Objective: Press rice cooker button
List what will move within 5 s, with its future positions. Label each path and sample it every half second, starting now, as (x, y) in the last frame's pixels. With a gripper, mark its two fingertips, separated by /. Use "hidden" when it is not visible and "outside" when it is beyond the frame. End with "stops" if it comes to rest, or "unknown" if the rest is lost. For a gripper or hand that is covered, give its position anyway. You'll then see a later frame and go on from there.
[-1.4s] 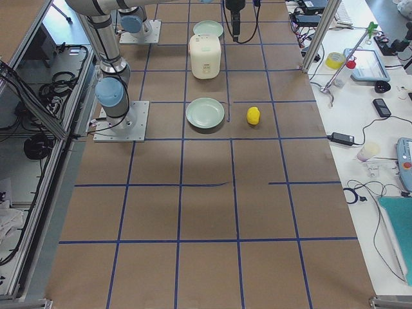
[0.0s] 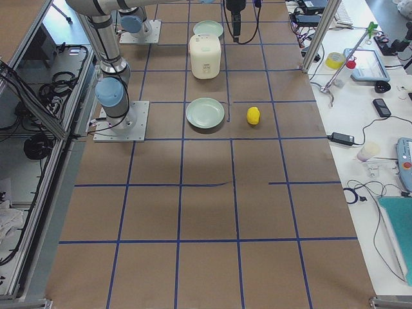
black robot gripper: (236, 42)/(236, 39) (235, 41)/(235, 40) (227, 40)/(227, 39) (217, 39)/(217, 38) (212, 41)/(212, 40) (208, 43)/(208, 42) (208, 46)/(208, 45) (207, 49)/(207, 48) (208, 50)/(208, 49) (208, 50)/(208, 49) (211, 49)/(211, 48)

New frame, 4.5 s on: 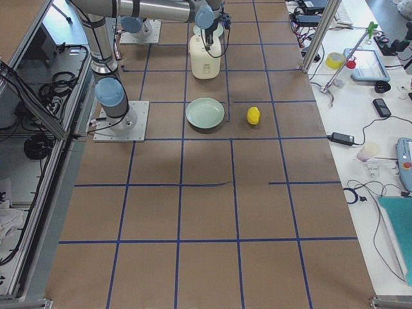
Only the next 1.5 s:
cream rice cooker: (205, 56) (205, 55) (205, 51) (205, 46)
black robot gripper: (208, 50)/(208, 49) (211, 49)/(211, 48) (223, 46)/(223, 45) (236, 44)/(236, 42)

